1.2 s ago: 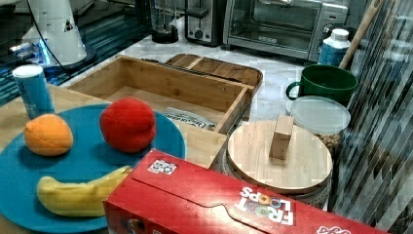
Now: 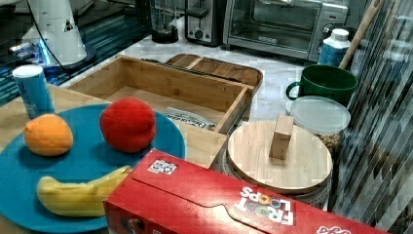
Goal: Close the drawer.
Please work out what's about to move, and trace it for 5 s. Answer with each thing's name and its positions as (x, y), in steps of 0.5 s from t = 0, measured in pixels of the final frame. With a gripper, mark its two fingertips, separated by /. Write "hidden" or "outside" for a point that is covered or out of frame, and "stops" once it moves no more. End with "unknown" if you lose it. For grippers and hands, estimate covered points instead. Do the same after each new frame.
wooden drawer with black handle: (161, 103) (161, 103) (161, 103) (160, 105) (157, 108) (151, 112) (138, 125) (127, 134) hidden hidden hidden
black robot gripper: outside outside (217, 26)/(220, 25) (209, 38)/(212, 38) (195, 59)/(198, 59) (183, 79)/(186, 78) (178, 91)/(181, 90) (172, 102)/(176, 101) (165, 111)/(169, 109) (158, 120)/(163, 118) (157, 122)/(161, 120)

